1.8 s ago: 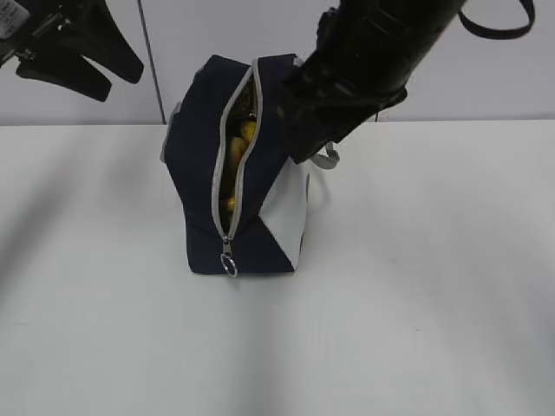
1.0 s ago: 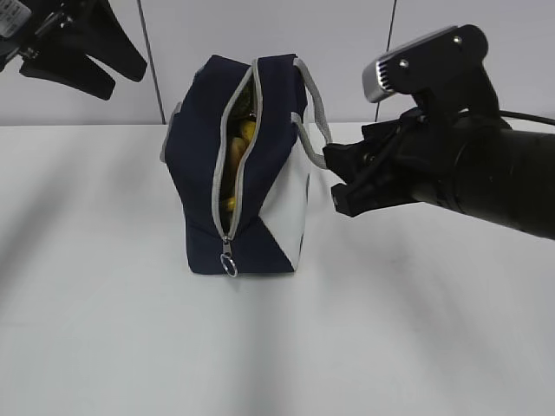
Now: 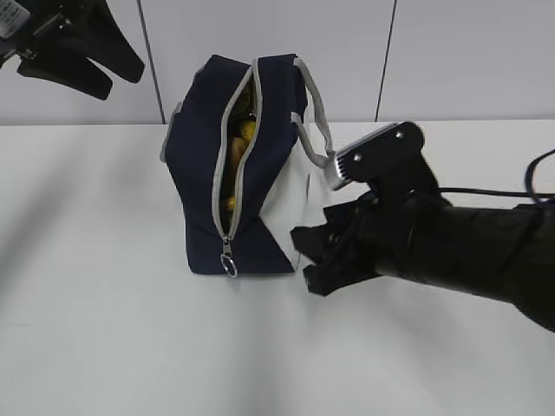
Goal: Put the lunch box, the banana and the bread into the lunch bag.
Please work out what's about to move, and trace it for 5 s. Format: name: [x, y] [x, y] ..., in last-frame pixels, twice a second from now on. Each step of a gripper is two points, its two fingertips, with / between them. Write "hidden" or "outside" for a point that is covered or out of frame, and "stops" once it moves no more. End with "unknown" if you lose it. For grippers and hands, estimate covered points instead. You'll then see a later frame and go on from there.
robot's left gripper: [113, 90]/[139, 76] [111, 91]/[137, 78] [102, 93]/[129, 82] [98, 92]/[126, 82] stops
robot's right gripper: [294, 243]/[320, 222] [238, 282]/[260, 258] [224, 285]/[242, 265] [222, 278]/[234, 266] [219, 291]/[231, 278] [217, 292]/[229, 279] [217, 278]/[229, 266] [214, 273]/[226, 261] [215, 268]/[226, 258] [223, 264]/[223, 264] [220, 266]/[220, 266]

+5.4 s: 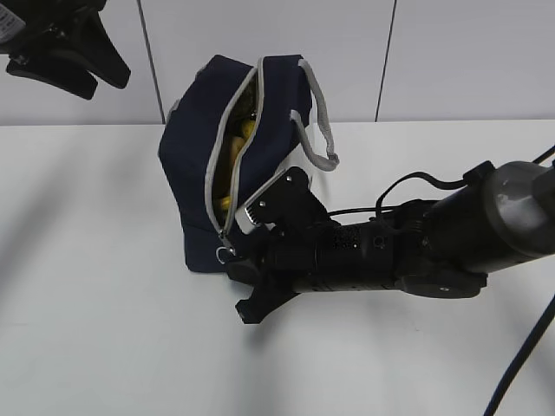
navy and white lunch bag: [235, 164] [235, 164] [234, 164] [235, 163] [236, 158] [233, 153] [234, 151] [234, 149] [234, 147] [233, 141] [232, 131]
robot's left gripper: [98, 90]/[125, 81] [98, 90]/[125, 81] [98, 89]/[126, 80] [100, 89]/[128, 79] [100, 89]/[128, 79] [102, 90]/[128, 82] [108, 117]/[130, 112] [115, 137]/[135, 133] [127, 141]/[146, 139] [112, 116]/[125, 112] [122, 86]/[131, 84]
robot's right gripper: [228, 271]/[228, 271] [233, 269]/[233, 269] [228, 251]/[228, 251] [222, 246]/[222, 246] [222, 201]/[222, 201] [201, 162]/[201, 162] [199, 132]/[199, 132] [203, 96]/[203, 96] [208, 83]/[208, 83] [205, 68]/[205, 68] [201, 31]/[201, 31]

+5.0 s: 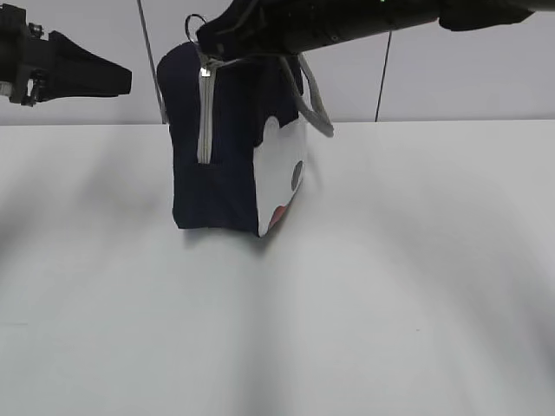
navy and white lunch bag: [233, 130] [223, 144] [224, 157] [225, 158] [226, 157] [227, 156] [227, 156] [228, 156] [229, 155] [228, 152] [228, 151]
robot's left gripper: [122, 87]/[131, 84] [125, 87]/[133, 85] [125, 95]/[133, 94] [123, 103]/[131, 102] [127, 101]/[143, 100] [142, 120]/[155, 117] [150, 121]/[161, 118] [166, 124]/[176, 123] [169, 124]/[172, 124] stops
robot's right gripper: [201, 36]/[201, 36] [189, 41]/[189, 41] [208, 70]/[208, 70] [208, 56]/[208, 56] [208, 55]/[208, 55] [208, 55]/[208, 55] [208, 55]/[208, 55] [207, 55]/[207, 55] [207, 56]/[207, 56] [204, 41]/[204, 41] [205, 34]/[205, 34]

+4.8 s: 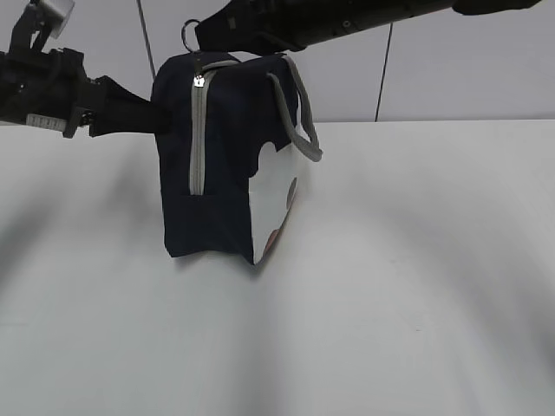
navy and white lunch bag: [228, 151] [228, 153] [228, 155] [229, 157] [228, 158] [228, 160] [226, 165] [223, 169] [222, 170] [221, 169] [216, 173]
robot's left gripper: [171, 124]/[171, 124] [171, 128]/[171, 128] [171, 137]/[171, 137] [169, 145]/[169, 145] [168, 148]/[168, 148] [167, 151]/[167, 151] [164, 162]/[164, 162] [162, 174]/[162, 174] [160, 177]/[161, 177] [169, 138]/[176, 135] [120, 66]/[130, 57]
robot's right gripper: [203, 36]/[203, 36] [209, 17]/[209, 17] [223, 8]/[223, 8] [227, 22]/[227, 22] outside [244, 13]/[244, 13] [246, 31]/[246, 31] [252, 47]/[252, 47] [254, 57]/[254, 57] [244, 59]/[244, 59] [242, 61]/[242, 61]

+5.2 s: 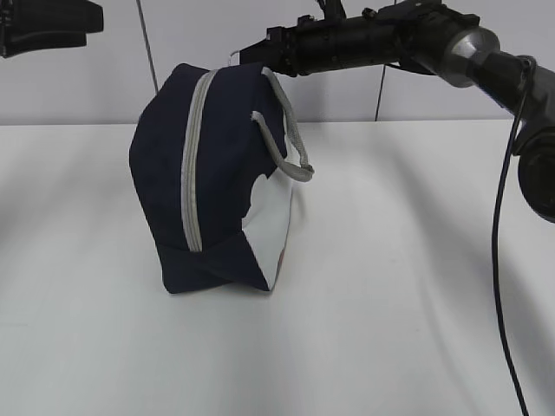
robot's left gripper: [87, 32]/[101, 19] [139, 38]/[158, 18] [178, 77]/[195, 63] [192, 83]/[204, 74] [197, 79]/[198, 78] [210, 77]/[211, 76] [207, 65]/[207, 65] [206, 67]/[207, 67] [199, 67]/[211, 59] [172, 61]/[197, 43] [120, 52]/[151, 40]
robot's right gripper: [242, 61]/[242, 61] [242, 61]/[242, 61] [242, 61]/[242, 61] [242, 61]/[242, 61] [243, 60]/[243, 60] [249, 54]/[249, 54] [255, 67]/[255, 67] [255, 92]/[255, 92] [255, 87]/[262, 91] [274, 0]/[294, 10] [263, 16]/[277, 23]

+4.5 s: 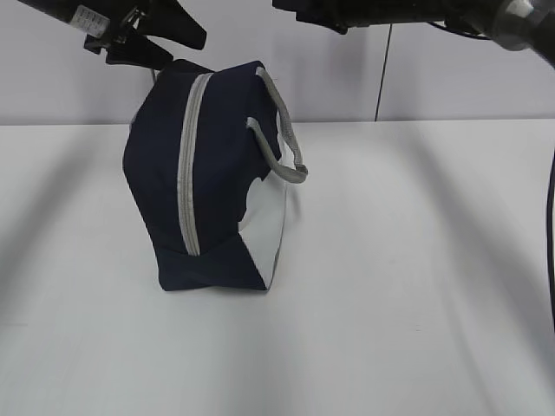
robot's left gripper: [174, 62]/[199, 44] [120, 52]/[151, 39] [100, 62]/[132, 51] [80, 27]/[113, 15] [66, 77]/[101, 64] [36, 122]/[77, 110] outside outside outside stops
robot's right gripper: [274, 3]/[293, 12] [264, 15]/[278, 22] outside/[274, 4] outside [283, 60]/[307, 50] [282, 122]/[307, 107] [317, 147]/[343, 131] [342, 170]/[370, 151] [340, 182]/[370, 161] [401, 256]/[444, 207] outside

